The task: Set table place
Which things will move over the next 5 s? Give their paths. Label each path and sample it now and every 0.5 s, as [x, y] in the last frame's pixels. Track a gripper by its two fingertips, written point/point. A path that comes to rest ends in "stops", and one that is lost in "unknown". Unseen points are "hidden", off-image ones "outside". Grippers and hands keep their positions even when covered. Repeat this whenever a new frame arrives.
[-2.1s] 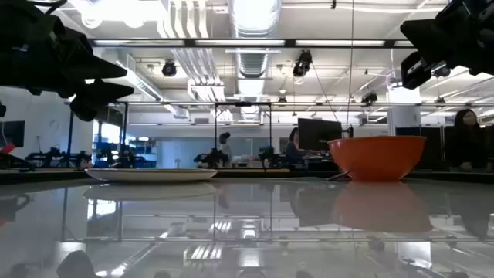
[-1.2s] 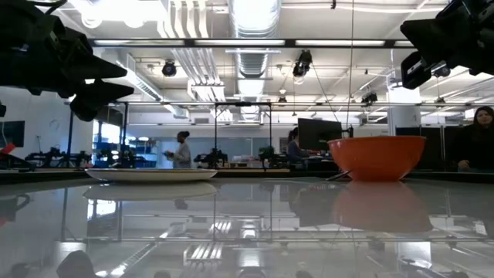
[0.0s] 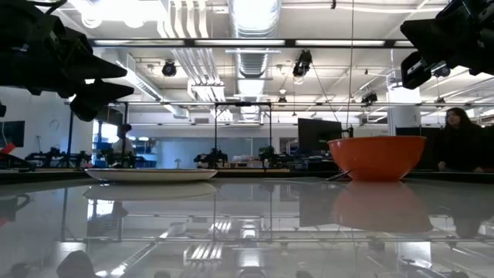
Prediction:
robot's left gripper: [129, 97]/[124, 83] [129, 97]/[124, 83] [129, 97]/[124, 83] [129, 97]/[124, 83] [133, 49]/[126, 30] [120, 8]/outside [116, 1]/outside [124, 12]/[122, 4] [163, 24]/[163, 23] [160, 81]/[160, 81] [151, 127]/[151, 127]
robot's right gripper: [402, 27]/[402, 28] [402, 27]/[402, 28] [402, 27]/[401, 28] [400, 26]/[400, 26] [384, 38]/[384, 39] [384, 40]/[384, 40] [384, 40]/[384, 40] [385, 39]/[384, 40] [384, 42]/[384, 42] [376, 63]/[376, 63] [366, 40]/[366, 40]

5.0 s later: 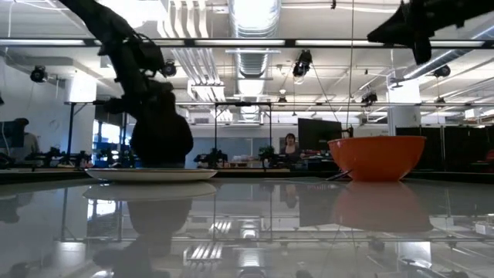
white plate with gold rim: [151, 175] [151, 175] [151, 175] [168, 176] [200, 179] [226, 181] [250, 182] [259, 183] stops
robot's left gripper: [151, 127]/[151, 127] [131, 149]/[131, 149] [136, 164]/[136, 164] [152, 167]/[152, 167] [169, 172]/[169, 172] [188, 169]/[188, 169] [210, 157]/[210, 157] [239, 84]/[239, 84] [217, 51]/[217, 51] [208, 71]/[208, 71] [203, 76]/[203, 76]
robot's right gripper: [366, 40]/[366, 40] [339, 28]/[339, 28] [328, 30]/[328, 30] [327, 30]/[327, 30] [330, 35]/[330, 35] [332, 39]/[332, 40] [334, 43]/[334, 43] [322, 25]/[323, 25] [342, 71]/[342, 71] [397, 87]/[397, 87] [385, 86]/[392, 86]

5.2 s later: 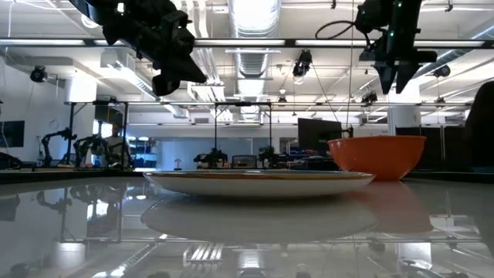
orange bowl: [377, 157] [377, 157] [377, 157] [377, 157] [377, 157] [355, 142] [329, 114] [311, 100] [281, 103] [260, 111] [249, 124]
robot's left gripper: [202, 79]/[202, 79] [198, 88]/[198, 88] [198, 90]/[198, 90] [198, 90]/[198, 90] [198, 91]/[198, 91] [198, 91]/[198, 91] [187, 89]/[187, 89] [153, 46]/[153, 46] [119, 27]/[119, 27] [114, 28]/[114, 28] [118, 27]/[118, 27]
robot's right gripper: [385, 94]/[396, 94] [399, 121]/[413, 118] [383, 113]/[390, 114] [369, 134]/[374, 131] [368, 153]/[372, 149] [359, 135]/[359, 135] [350, 96]/[349, 96] [360, 86]/[359, 86] [317, 78]/[316, 78] [306, 91]/[306, 91] [299, 86]/[293, 88]

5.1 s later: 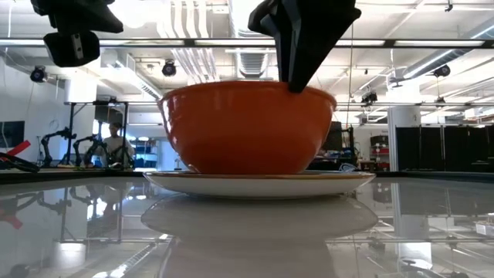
orange bowl: [247, 127] [247, 127] [247, 128] [247, 128] [257, 128] [261, 127] stops
robot's left gripper: [118, 27]/[118, 27] [117, 30]/[117, 30] [129, 99]/[129, 99] [162, 121]/[162, 121] [174, 134]/[174, 134] [166, 55]/[166, 55] [149, 16]/[149, 16] [156, 27]/[156, 27] [158, 29]/[158, 29] [164, 60]/[164, 60] [195, 103]/[195, 103]
robot's right gripper: [299, 88]/[292, 89] [332, 80]/[326, 80] [337, 16]/[340, 18] [355, 37]/[358, 38] [357, 56]/[361, 56] [341, 89]/[344, 89] [332, 131]/[336, 130] [337, 161]/[337, 161] [342, 181]/[342, 181] [324, 181]/[324, 181] [305, 181]/[305, 181]

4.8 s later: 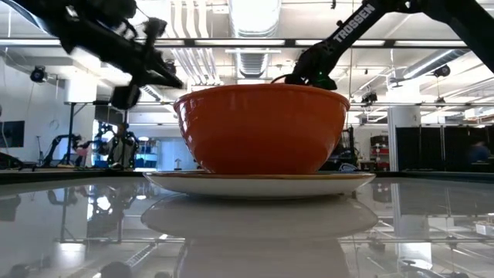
robot's left gripper: [181, 84]/[181, 84] [213, 117]/[213, 116] [214, 145]/[220, 135] [220, 146]/[226, 135] [222, 148]/[223, 147] [221, 140]/[221, 140] [204, 95]/[204, 95] [151, 52]/[151, 52] [154, 61]/[154, 61] [170, 81]/[170, 81] [175, 91]/[175, 91]
robot's right gripper: [310, 181]/[310, 181] [302, 180]/[302, 180] [301, 180]/[301, 180] [301, 180]/[301, 180] [300, 180]/[300, 180] [293, 167]/[293, 167] [294, 130]/[294, 130] [295, 130]/[295, 130] [289, 127]/[289, 127] [297, 117]/[298, 117] [338, 92]/[338, 92]

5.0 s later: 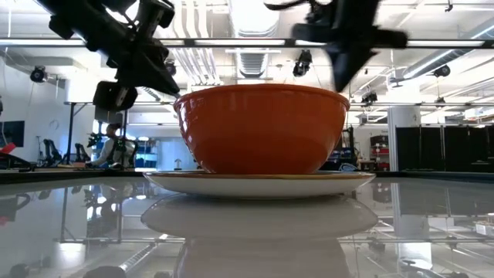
robot's left gripper: [175, 91]/[175, 91] [182, 91]/[182, 91] [182, 87]/[187, 76] [157, 65]/[161, 51] [146, 3]/outside [151, 15]/outside [158, 30]/[160, 15] [160, 30]/[162, 16] [161, 35]/[164, 21] [162, 37]/[165, 24] [172, 32]/[174, 19]
robot's right gripper: [338, 92]/[338, 92] [408, 83]/[409, 83] [476, 77]/[481, 76] outside outside outside outside outside outside outside outside

